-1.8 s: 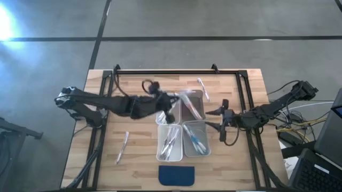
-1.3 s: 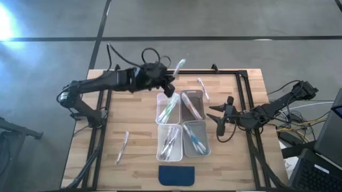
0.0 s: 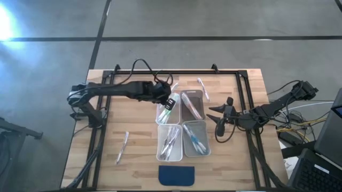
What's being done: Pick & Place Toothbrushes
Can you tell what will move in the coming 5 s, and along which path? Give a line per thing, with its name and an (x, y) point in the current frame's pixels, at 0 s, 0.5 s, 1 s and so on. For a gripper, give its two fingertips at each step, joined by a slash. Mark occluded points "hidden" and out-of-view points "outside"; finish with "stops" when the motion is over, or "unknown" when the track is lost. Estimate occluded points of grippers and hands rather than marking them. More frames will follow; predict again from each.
wrapped green toothbrush: (168, 97) (167, 101) (167, 105) (168, 107) stops
robot's left gripper: (167, 97)/(167, 97) (166, 103)/(167, 103) (165, 105)/(165, 105) (166, 107)/(167, 108) (166, 107)/(168, 109) (168, 107)/(171, 110) (158, 105)/(162, 109) (142, 113)/(146, 116) (130, 134)/(134, 137) (119, 145)/(124, 147) (120, 148)/(125, 151)

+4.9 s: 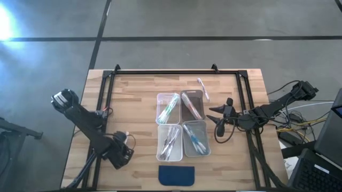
wrapped purple toothbrush: (122, 148) (122, 148) (123, 148) (123, 148) (128, 147) (140, 141) (162, 136) (171, 139) (172, 137) (173, 137) (174, 139)
robot's left gripper: (120, 148)/(125, 151) (119, 148)/(124, 150) (120, 148)/(125, 150) (123, 149)/(124, 149) (125, 147)/(125, 147) (140, 142)/(140, 143) (164, 136)/(164, 136) (172, 138)/(172, 139) (173, 137)/(174, 138) (172, 137)/(173, 138) (171, 142)/(172, 142)
robot's right gripper: (207, 115)/(209, 109) (207, 115)/(209, 109) (207, 115)/(209, 109) (207, 115)/(209, 110) (207, 114)/(208, 110) (207, 113)/(208, 111) (208, 113)/(208, 111) (207, 113)/(209, 110) (214, 109)/(215, 107) (218, 107)/(218, 106) (217, 107)/(218, 105)

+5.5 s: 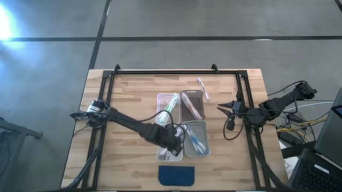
robot's left gripper: (170, 142)/(173, 144) (168, 133)/(172, 137) (160, 116)/(164, 121) (154, 113)/(158, 117) (152, 105)/(154, 109) (146, 98)/(148, 102) stops
robot's right gripper: (217, 107)/(218, 105) (217, 107)/(218, 106) (220, 100)/(221, 97) (218, 94)/(221, 91) (213, 85)/(217, 82) (207, 83)/(212, 80) (200, 81)/(204, 79) (198, 83)/(203, 81) (199, 86)/(203, 84) (198, 85)/(201, 84) (199, 86)/(201, 85)

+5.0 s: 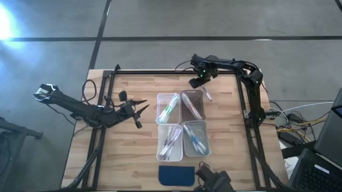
wrapped purple toothbrush: (205, 89) (205, 86) (206, 82) (204, 81) (198, 96) (196, 123) (197, 138) (199, 142) (199, 142) (199, 142) (197, 139)
robot's left gripper: (147, 100)/(149, 104) (147, 100)/(149, 104) (147, 100)/(149, 104) (147, 100)/(149, 104) (150, 105)/(152, 109) (161, 112)/(162, 118) (179, 130)/(178, 139) (191, 134)/(190, 142) (196, 137)/(195, 146) (197, 140)/(196, 143) (196, 140)/(196, 142)
robot's right gripper: (199, 86)/(201, 85) (201, 86)/(201, 85) (201, 81)/(202, 81) (201, 73)/(201, 73) (192, 93)/(192, 93) (191, 126)/(191, 125) (193, 137)/(193, 137) (196, 142)/(196, 142) stops

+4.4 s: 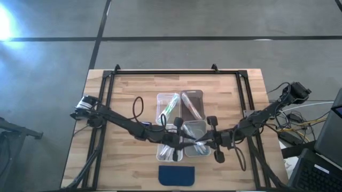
wrapped purple toothbrush: (199, 142) (197, 139) (196, 136) (181, 111) (177, 114) (175, 124) (173, 134) (171, 139) (170, 141) stops
robot's left gripper: (197, 139)/(196, 143) (196, 140)/(196, 142) (193, 134)/(194, 137) (178, 115)/(179, 117) (175, 115)/(176, 116) (176, 132)/(177, 134) (171, 138)/(173, 139) (168, 143)/(170, 144) (166, 145)/(168, 146) (166, 147)/(169, 149) (165, 146)/(171, 151)
robot's right gripper: (196, 143)/(196, 142) (196, 143)/(196, 142) (203, 133)/(202, 126) (223, 99)/(227, 93) (231, 91)/(236, 86) stops

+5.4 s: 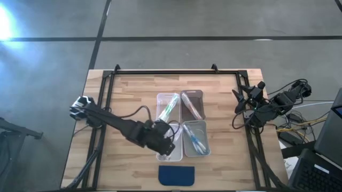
robot's left gripper: (165, 134)/(171, 139) (165, 119)/(168, 126) (162, 120)/(162, 122) (146, 115)/(146, 115) (143, 111)/(143, 111) (143, 108)/(143, 108) (143, 108)/(143, 108) (142, 107)/(142, 108) (138, 110)/(138, 110) (135, 110)/(135, 110) (135, 111)/(136, 111)
robot's right gripper: (232, 90)/(237, 85) (233, 89)/(236, 87) (228, 92)/(228, 92) (222, 98)/(222, 98) (218, 100)/(218, 100) (216, 99)/(216, 99) (215, 101)/(215, 101) (214, 102)/(214, 102) (214, 109)/(214, 109) stops

